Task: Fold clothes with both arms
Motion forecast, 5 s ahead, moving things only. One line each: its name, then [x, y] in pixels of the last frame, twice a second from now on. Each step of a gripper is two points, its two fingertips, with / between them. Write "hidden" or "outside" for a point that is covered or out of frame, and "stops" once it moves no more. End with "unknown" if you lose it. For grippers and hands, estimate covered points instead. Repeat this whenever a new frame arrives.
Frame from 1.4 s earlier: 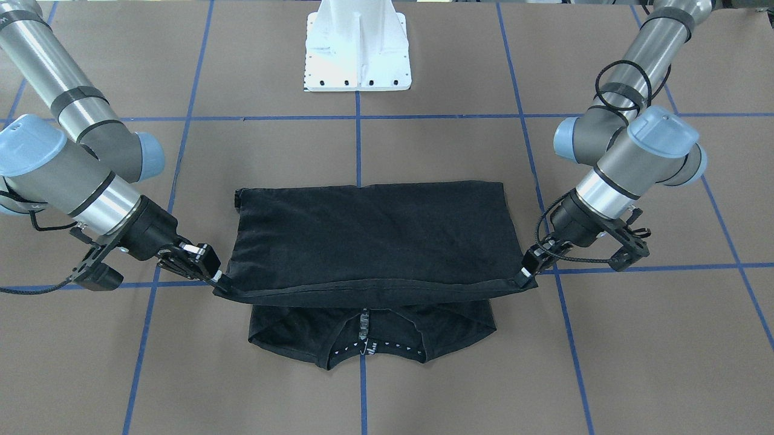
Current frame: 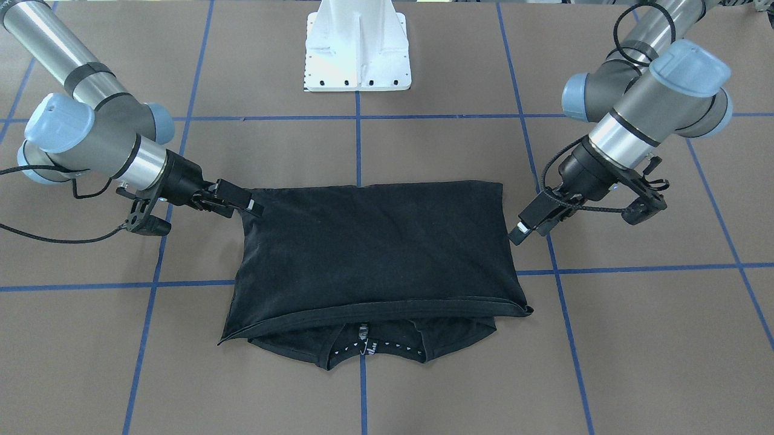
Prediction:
black T-shirt: [373, 268] [373, 268] [373, 268] [373, 268] [373, 268] [373, 268] [368, 243] [363, 211] [358, 178] [356, 158] [356, 158]
robot's left gripper: [538, 234]/[513, 241] [535, 227]/[509, 233] [534, 227]/[509, 233] [535, 227]/[510, 233] [536, 228]/[511, 234] [537, 227]/[512, 234] [539, 227]/[514, 234] [541, 226]/[517, 233] [544, 225]/[520, 232] [540, 211]/[516, 217] [509, 176]/[486, 180]
robot's right gripper: [261, 215]/[234, 216] [260, 198]/[233, 198] [256, 194]/[229, 193] [259, 192]/[235, 191] [248, 192]/[242, 192] [247, 188]/[246, 188] [269, 141]/[268, 142] [305, 48]/[304, 49] [316, 15]/[310, 16] [318, 35]/[293, 40] [305, 76]/[278, 82]

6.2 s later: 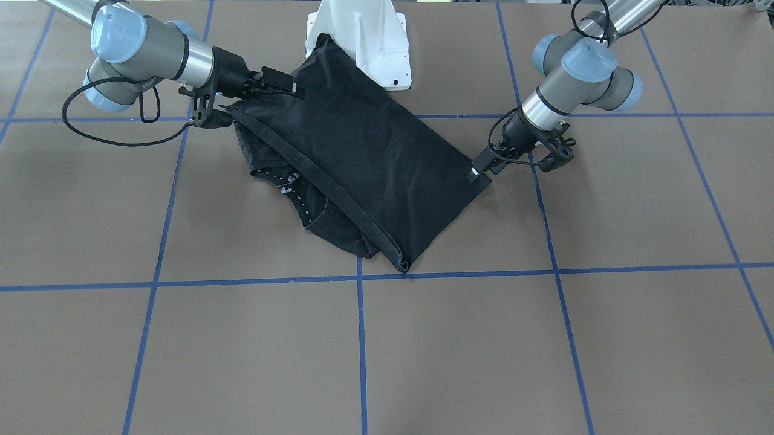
black T-shirt: [356, 158] [356, 158] [356, 158] [356, 158] [356, 158] [357, 177] [360, 203] [365, 232] [371, 256] [372, 259] [374, 262]
robot's left gripper: [492, 175]/[470, 183] [490, 177]/[470, 184] [486, 176]/[467, 182] [480, 176]/[467, 181] [469, 174]/[469, 174] [481, 190]/[480, 191] [461, 242]/[461, 243] [471, 298]/[470, 298] [452, 344]/[452, 344] [465, 336]/[447, 342] [519, 297]/[487, 304]
robot's right gripper: [304, 96]/[278, 101] [304, 95]/[278, 101] [304, 95]/[278, 101] [304, 95]/[278, 100] [303, 96]/[277, 101] [299, 99]/[273, 104] [293, 106]/[267, 110] [292, 108]/[266, 113] [289, 110]/[264, 114] [286, 116]/[259, 125] [291, 131]/[259, 146]

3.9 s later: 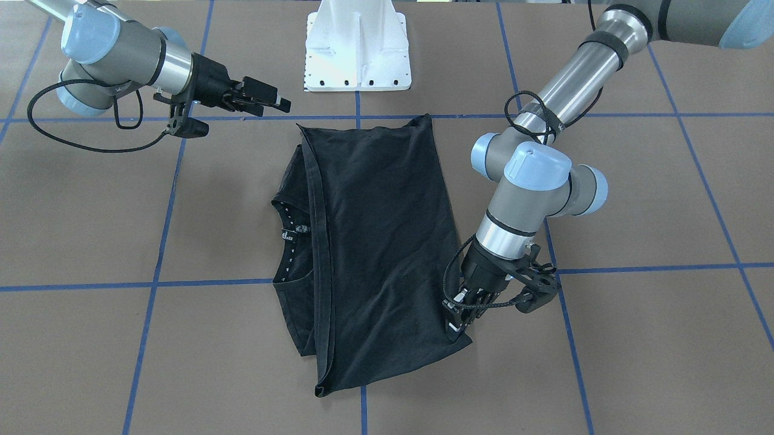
robot's left gripper: [454, 335]/[454, 336] [458, 344]/[448, 348] [504, 308]/[471, 315] [556, 261]/[522, 264] [580, 225]/[545, 226] stops
robot's right gripper: [290, 109]/[265, 114] [287, 113]/[261, 120] [289, 127]/[258, 141] [307, 143]/[271, 159] [325, 144]/[286, 158] [325, 140]/[287, 151] [320, 138]/[283, 148] [318, 140]/[281, 150] [310, 152]/[272, 161] [297, 164]/[258, 172] [314, 161]/[274, 171]

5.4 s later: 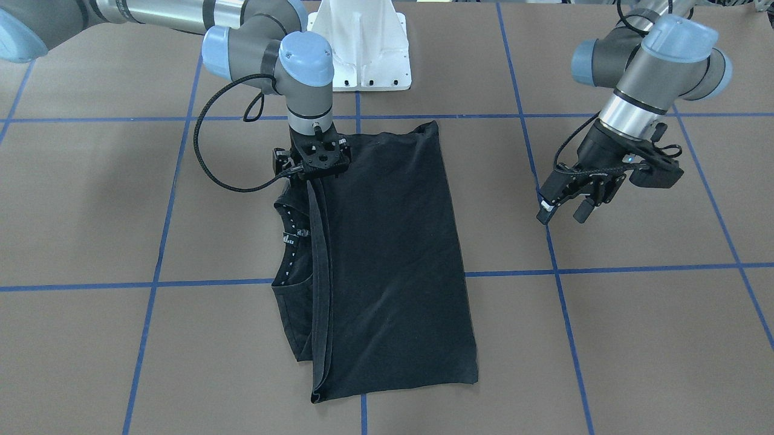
robot's left gripper: [577, 221]/[542, 222] [575, 221]/[540, 222] [572, 221]/[538, 221] [568, 222]/[535, 222] [567, 223]/[534, 223] [567, 225]/[534, 226] [566, 225]/[533, 226] [565, 225]/[531, 226] [563, 225]/[530, 226] stops
robot's right gripper: [333, 176]/[294, 185] [323, 182]/[284, 190] [314, 185]/[275, 194] [293, 194]/[253, 202] [287, 197]/[245, 207] [316, 214]/[275, 225] [325, 216]/[285, 228] [313, 221]/[273, 233] [284, 231]/[243, 243] [291, 234]/[247, 248] [311, 260]/[266, 274]

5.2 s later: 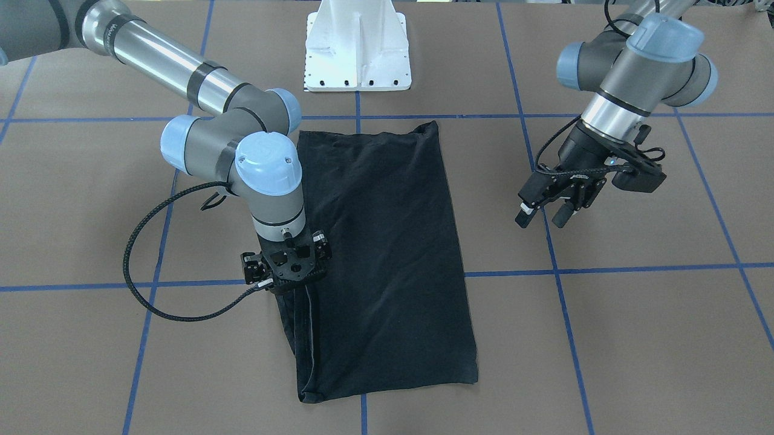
robot's left gripper: [556, 226]/[521, 225] [551, 225]/[516, 222] [545, 225]/[510, 221] [539, 224]/[503, 220] [535, 222]/[499, 216] [512, 184]/[480, 177] [451, 146]/[425, 142] [449, 136]/[425, 135] [454, 128]/[432, 127] [443, 125]/[421, 126] [437, 130]/[414, 131]
robot's right gripper: [314, 269]/[269, 284] [329, 288]/[285, 304] [325, 299]/[280, 314] [293, 316]/[247, 330] [291, 316]/[243, 332] [303, 260]/[255, 273] [305, 189]/[260, 200] [310, 158]/[267, 166] [312, 142]/[271, 151] [316, 138]/[275, 146] [316, 135]/[275, 144]

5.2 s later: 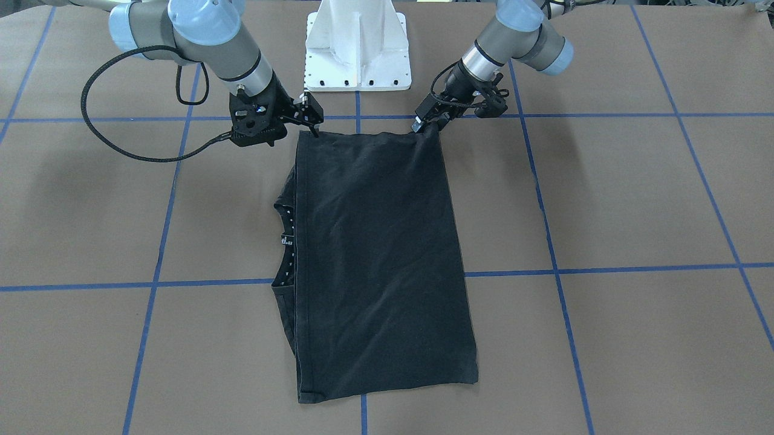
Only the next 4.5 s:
robot's left gripper: [437, 130]/[414, 131] [429, 132]/[414, 133] [420, 135]/[419, 135] stops
robot's right gripper: [316, 135]/[275, 144] [314, 136]/[274, 145] [312, 137]/[272, 145] [326, 131]/[287, 135] [329, 132]/[291, 133] [330, 136]/[292, 135] [332, 141]/[294, 140] stops

